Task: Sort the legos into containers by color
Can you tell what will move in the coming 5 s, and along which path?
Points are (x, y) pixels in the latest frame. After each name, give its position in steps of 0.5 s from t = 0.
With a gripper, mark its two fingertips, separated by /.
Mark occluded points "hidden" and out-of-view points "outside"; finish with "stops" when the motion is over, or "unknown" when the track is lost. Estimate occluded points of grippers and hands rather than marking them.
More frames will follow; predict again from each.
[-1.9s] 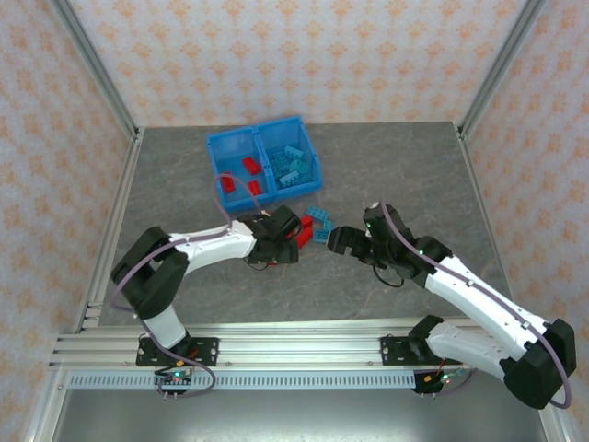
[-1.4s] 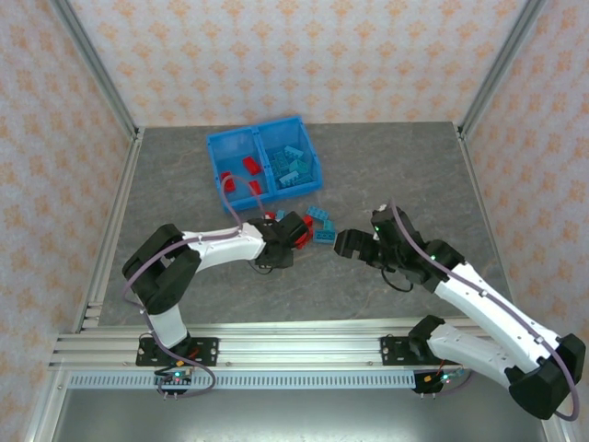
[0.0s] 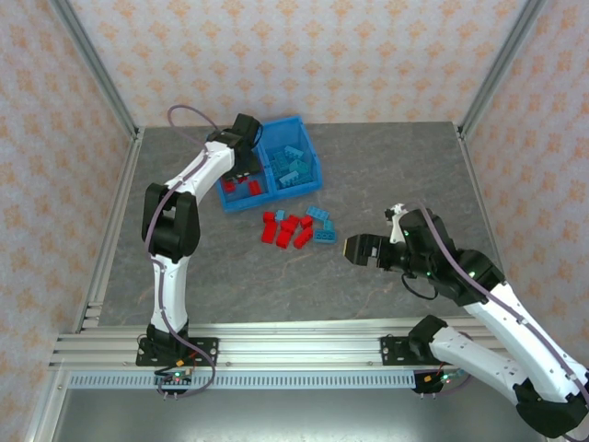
long red brick: (283, 239) (283, 239) (283, 239) (283, 239) hidden hidden hidden hidden (240, 181) hidden (238, 183)
robot's left gripper: (232, 175)/(249, 170) (251, 187)/(276, 182) (274, 233)/(295, 237) (281, 230)/(299, 234) (276, 237)/(294, 241) (281, 241)/(293, 244) (280, 218)/(290, 220) (242, 163)/(252, 162) (236, 170)/(255, 166) (250, 190)/(275, 207) (257, 233)/(271, 261)
robot's right gripper: (348, 246)/(378, 249) (341, 240)/(371, 247) (341, 241)/(370, 248) (343, 241)/(371, 249) (343, 242)/(372, 250) (343, 243)/(372, 251) (338, 248)/(365, 256) (340, 247)/(367, 255) (344, 246)/(371, 254) (333, 244)/(364, 247) (325, 245)/(348, 229)

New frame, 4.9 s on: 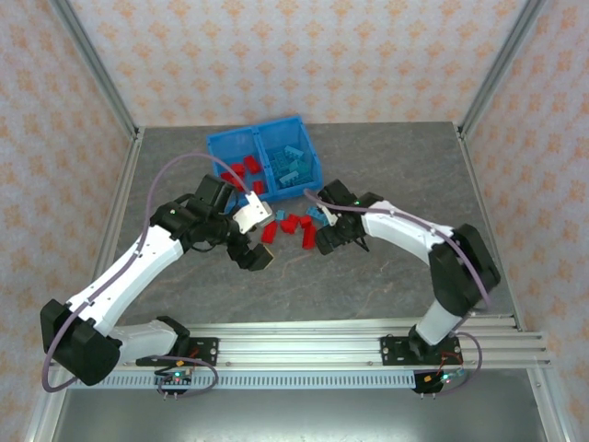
long blue brick: hidden (331, 238) hidden hidden hidden (284, 155) stops
robot's left gripper: (256, 230)/(272, 257) (257, 248)/(268, 276) (256, 245)/(267, 274) (241, 224)/(261, 252) (229, 218)/(254, 244) (228, 215)/(253, 241) (235, 219)/(258, 246) (236, 219)/(259, 246) (237, 220)/(259, 247) stops
robot's right gripper: (326, 244)/(350, 230) (326, 241)/(336, 232) (331, 236)/(338, 231) (295, 149)/(304, 148) (275, 147)/(289, 146) (289, 139)/(312, 137) (331, 211)/(363, 207) (325, 224)/(347, 220) (332, 224)/(340, 223) (310, 192)/(319, 191) (286, 154)/(295, 154)

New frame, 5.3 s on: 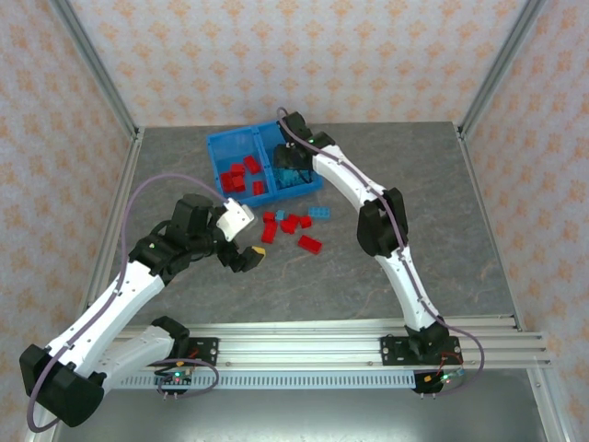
robot's right gripper: (280, 160)/(294, 161) (301, 182)/(324, 183) (303, 211)/(333, 214) (305, 205)/(328, 209) (307, 207)/(332, 209) (303, 203)/(331, 205) (306, 205)/(325, 206) (319, 220)/(338, 221) (289, 156)/(309, 159) (279, 156)/(300, 160) (280, 148)/(305, 153)

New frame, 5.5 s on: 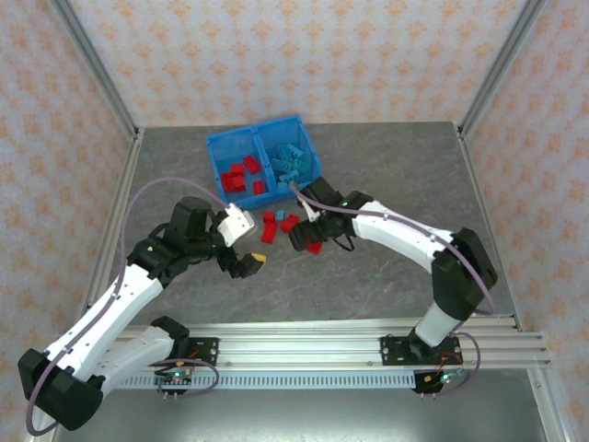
long red brick: (310, 244) (298, 221) (285, 197) (251, 157) hidden hidden (240, 178) (240, 178) (240, 178) hidden hidden
long red brick: (269, 232) (269, 232) (269, 232) (269, 232) (269, 232) (269, 232) (269, 232) hidden hidden (267, 188) hidden
robot's left gripper: (247, 227)/(264, 257) (252, 237)/(266, 267) (247, 229)/(263, 259) (210, 208)/(241, 229) (172, 201)/(211, 203) (177, 195)/(215, 198) (238, 227)/(266, 229) (261, 237)/(276, 240) (267, 239)/(276, 241) (251, 185)/(261, 185) (237, 168)/(247, 167)
robot's right gripper: (298, 240)/(324, 228) (303, 253)/(319, 243) (299, 233)/(308, 229) (245, 165)/(256, 163) (231, 173)/(248, 172) (248, 167)/(270, 164) (317, 231)/(346, 226) (323, 237)/(353, 233) (325, 239)/(354, 237) (326, 238)/(356, 237) (331, 235)/(360, 236)

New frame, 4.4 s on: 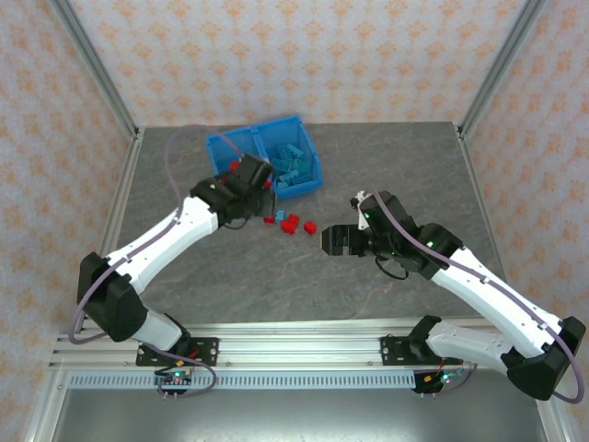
small red brick: (310, 227) (310, 227) (310, 227) (310, 227) hidden hidden hidden hidden (248, 183) hidden hidden
long red brick: (267, 188) hidden hidden hidden (249, 176) (249, 176) hidden hidden (249, 176) stops
small red brick: (293, 220) (293, 220) (293, 220) (293, 220) hidden hidden (291, 208) stops
robot's left gripper: (257, 200)/(267, 201) (238, 168)/(247, 166) (229, 165)/(250, 161) (280, 204)/(304, 206) (298, 229)/(319, 230) (304, 227)/(318, 228) (304, 217)/(315, 218) (239, 148)/(251, 145) (230, 160)/(248, 154) (259, 182)/(280, 181) (257, 217)/(275, 220)
robot's right gripper: (326, 239)/(355, 237) (329, 235)/(358, 236) (332, 234)/(361, 235) (336, 231)/(365, 232) (349, 244)/(379, 246) (353, 248)/(383, 250) (354, 248)/(384, 251) (352, 247)/(382, 251) (351, 246)/(380, 251) (347, 244)/(376, 249) (345, 245)/(374, 249)

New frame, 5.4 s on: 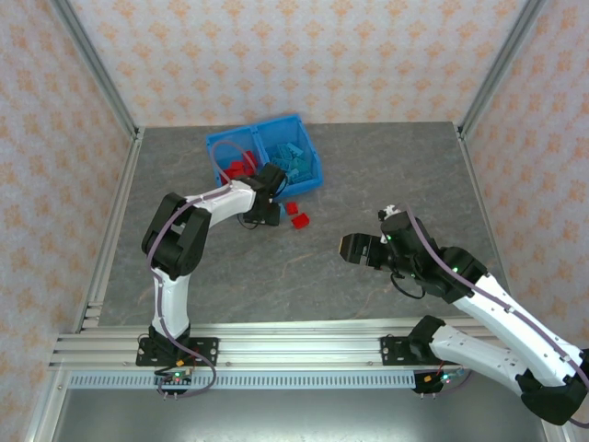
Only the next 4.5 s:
robot's left gripper: (257, 219)/(271, 220) (260, 211)/(271, 212) (237, 168)/(247, 166) (234, 177)/(251, 174) (230, 177)/(260, 191) (230, 256)/(245, 292) (238, 257)/(251, 291) (236, 245)/(253, 279) (213, 232)/(239, 263) (208, 235)/(234, 266)
robot's right gripper: (345, 244)/(374, 249) (345, 244)/(374, 249) (347, 244)/(376, 249) (348, 245)/(377, 250) (309, 227)/(340, 222) (287, 220)/(313, 210) (290, 227)/(308, 218) (285, 214)/(298, 210) (222, 162)/(236, 159) (219, 172)/(236, 169)

